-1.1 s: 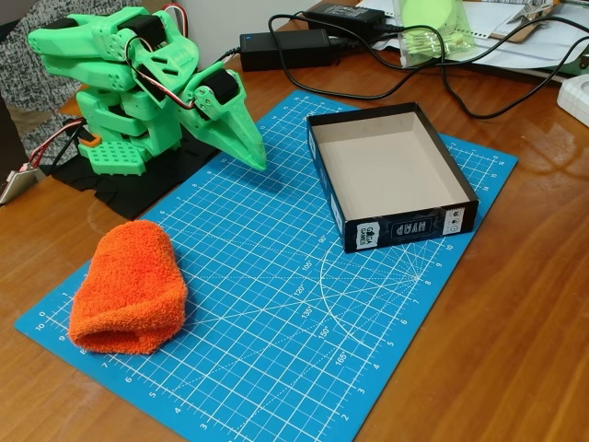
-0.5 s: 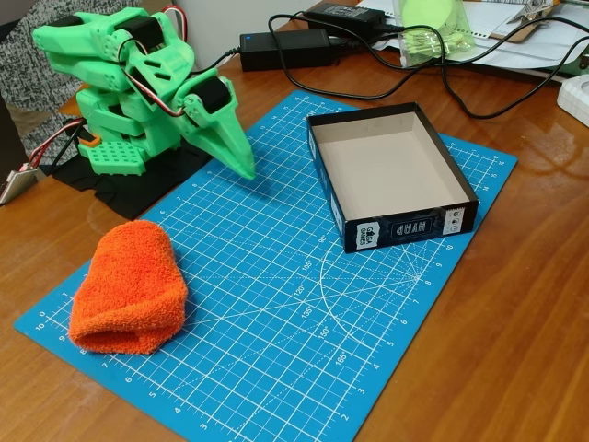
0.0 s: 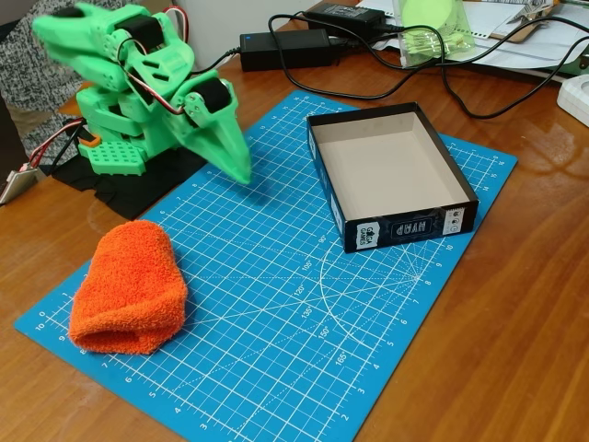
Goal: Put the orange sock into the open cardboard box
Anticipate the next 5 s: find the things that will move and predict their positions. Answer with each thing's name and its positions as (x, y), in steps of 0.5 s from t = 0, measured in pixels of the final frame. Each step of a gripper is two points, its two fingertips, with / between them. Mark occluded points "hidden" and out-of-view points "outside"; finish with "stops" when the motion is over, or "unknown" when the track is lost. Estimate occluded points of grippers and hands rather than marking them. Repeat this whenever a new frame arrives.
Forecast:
orange sock: (130, 290) (130, 290) (131, 291) (132, 291) (117, 297) (147, 239) (243, 159) (355, 94) (368, 95) (380, 117) (387, 151)
gripper: (249, 181)/(249, 181) (136, 213)/(197, 208) (51, 239)/(134, 244) (101, 268)/(178, 271) (115, 290)/(140, 293) (125, 302)/(129, 303) (346, 163)/(350, 158) (359, 97)/(362, 95) (359, 104)/(363, 103) (367, 125)/(372, 124) (370, 130)/(410, 115)

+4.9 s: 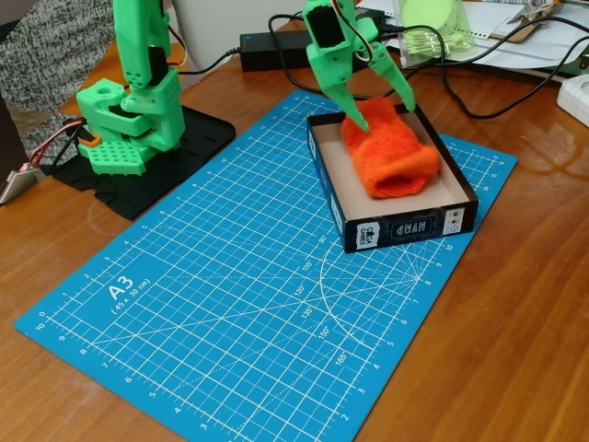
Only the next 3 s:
gripper: (370, 130)/(409, 116) (374, 112)/(377, 110) outside outside (236, 136)/(236, 136) (228, 181)/(228, 181) (239, 178)/(239, 178)

